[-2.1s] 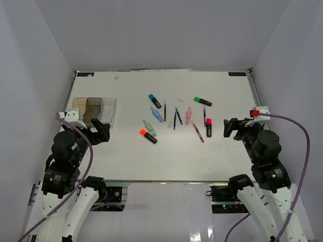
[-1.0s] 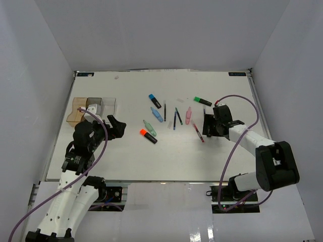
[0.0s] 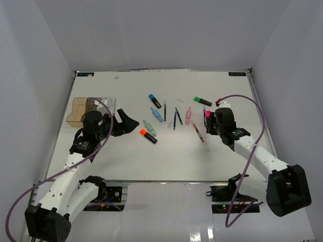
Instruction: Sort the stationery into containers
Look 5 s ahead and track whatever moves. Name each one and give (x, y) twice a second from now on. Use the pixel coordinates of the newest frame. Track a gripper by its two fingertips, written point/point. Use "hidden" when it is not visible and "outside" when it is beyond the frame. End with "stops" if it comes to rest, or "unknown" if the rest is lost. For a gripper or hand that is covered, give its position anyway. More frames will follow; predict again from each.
pink-capped black highlighter: (208, 121) (187, 117) (182, 117) (181, 118) (159, 114) (116, 101) hidden hidden (81, 114) stops
robot's left gripper: (127, 125)/(138, 123) (163, 119)/(175, 117) (174, 116)/(183, 114) (181, 114)/(183, 114) (165, 111)/(168, 111) (95, 96)/(98, 95) (75, 101)/(78, 100) (73, 106)/(78, 106) (70, 104)/(83, 101) (125, 123)/(138, 115) (140, 140)/(150, 132)
robot's right gripper: (207, 127)/(211, 127) (186, 123)/(190, 123) (181, 124)/(185, 124) (179, 126)/(183, 125) (176, 130)/(189, 126) (178, 135)/(190, 130) (179, 144)/(190, 136) (180, 143)/(191, 135) (180, 143)/(192, 136) (183, 143)/(195, 136) (184, 143)/(196, 137)

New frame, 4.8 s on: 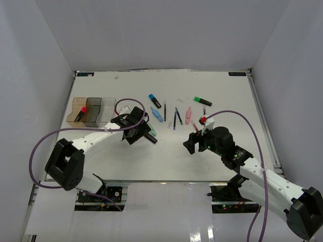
orange-capped black highlighter: (148, 136) (148, 136) (147, 137) (138, 134) hidden hidden hidden hidden (81, 117) stops
robot's left gripper: (136, 139)/(147, 131) (139, 141)/(148, 134) (141, 138)/(148, 133) (140, 139)/(143, 136) (92, 109)/(97, 107) (66, 101)/(71, 100) (74, 113)/(79, 113) (70, 102)/(84, 99) (125, 89)/(139, 83) (146, 100)/(158, 95) (149, 100)/(156, 97)

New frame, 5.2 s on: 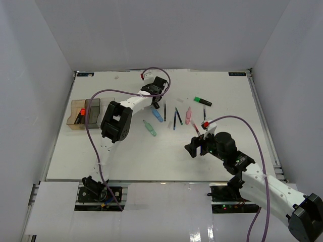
blue-capped black highlighter: (154, 101) (150, 95) hidden hidden hidden hidden hidden hidden hidden hidden hidden
robot's left gripper: (150, 99)/(154, 97) (145, 91)/(149, 90) (89, 82)/(94, 82) (72, 101)/(77, 101) (74, 107)/(80, 108) (71, 104)/(83, 105) (74, 92)/(89, 85) (97, 110)/(109, 103) stops
robot's right gripper: (185, 146)/(197, 139) (185, 146)/(197, 139) (185, 146)/(197, 139) (185, 147)/(196, 139) (185, 147)/(196, 139) (185, 147)/(196, 139) (188, 117)/(204, 113) (200, 96)/(213, 93) (195, 100)/(207, 95) (198, 103)/(207, 98) (202, 99)/(206, 98)

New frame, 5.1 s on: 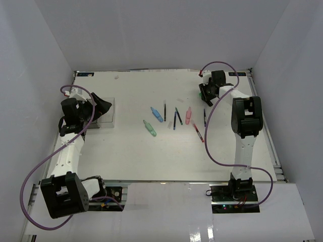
green-capped black highlighter: (205, 100) (195, 99) (169, 122) (168, 125) (162, 125) (156, 124) hidden hidden hidden (80, 115) hidden
robot's left gripper: (99, 111)/(110, 104) (117, 107)/(128, 102) (149, 115)/(161, 110) (159, 119)/(166, 116) (163, 116)/(165, 115) (119, 100)/(121, 100) (76, 95)/(78, 94) (75, 105)/(77, 104) (73, 104)/(87, 102) (87, 103)/(101, 97) (110, 116)/(122, 112)
robot's right gripper: (203, 99)/(207, 97) (192, 98)/(196, 96) (164, 122)/(167, 119) (163, 126)/(167, 123) (160, 128)/(169, 120) (167, 133)/(179, 123) (172, 140)/(183, 131) (173, 141)/(184, 131) (178, 139)/(190, 131) (193, 133)/(206, 131) (200, 134)/(202, 134)

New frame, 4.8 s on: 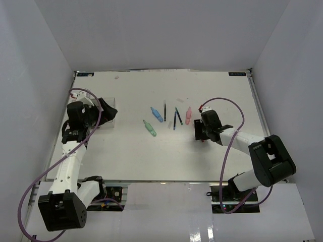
red pen: (197, 131) (201, 132) (185, 129) (181, 127) (167, 120) (122, 104) (95, 106) (94, 113) hidden hidden hidden
robot's left gripper: (103, 115)/(116, 110) (125, 120)/(137, 117) (160, 121)/(174, 119) (176, 122)/(185, 121) (177, 119)/(179, 119) (119, 97)/(121, 97) (88, 103)/(90, 102) (86, 110)/(93, 109) (86, 104)/(102, 100) (98, 112)/(112, 107) (111, 109)/(124, 105)
robot's right gripper: (196, 136)/(204, 134) (201, 135)/(202, 135) (186, 131)/(187, 130) (180, 131)/(182, 130) (176, 131)/(186, 127) (183, 131)/(197, 127) (183, 133)/(197, 128) (184, 133)/(198, 127) (196, 119)/(212, 118) (201, 119)/(209, 119) (205, 120)/(206, 120)

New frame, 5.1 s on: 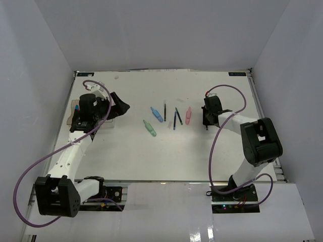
purple pen: (206, 119) (186, 124) (177, 124) (174, 121) (115, 105) (92, 110) (92, 114) hidden hidden (92, 114) (92, 114)
robot's left gripper: (116, 110)/(129, 106) (155, 115)/(168, 112) (176, 115)/(182, 114) (177, 115)/(178, 114) (115, 98)/(117, 98) (85, 102)/(87, 102) (84, 108)/(91, 108) (114, 98)/(128, 95) (162, 103)/(173, 102) (163, 105)/(169, 105) (165, 107)/(168, 107)
robot's right gripper: (206, 122)/(207, 122) (184, 124)/(184, 124) (177, 125)/(177, 125) (172, 128)/(181, 124) (175, 134)/(188, 128) (178, 138)/(190, 131) (178, 138)/(191, 131) (179, 136)/(192, 129) (182, 137)/(195, 131) stops

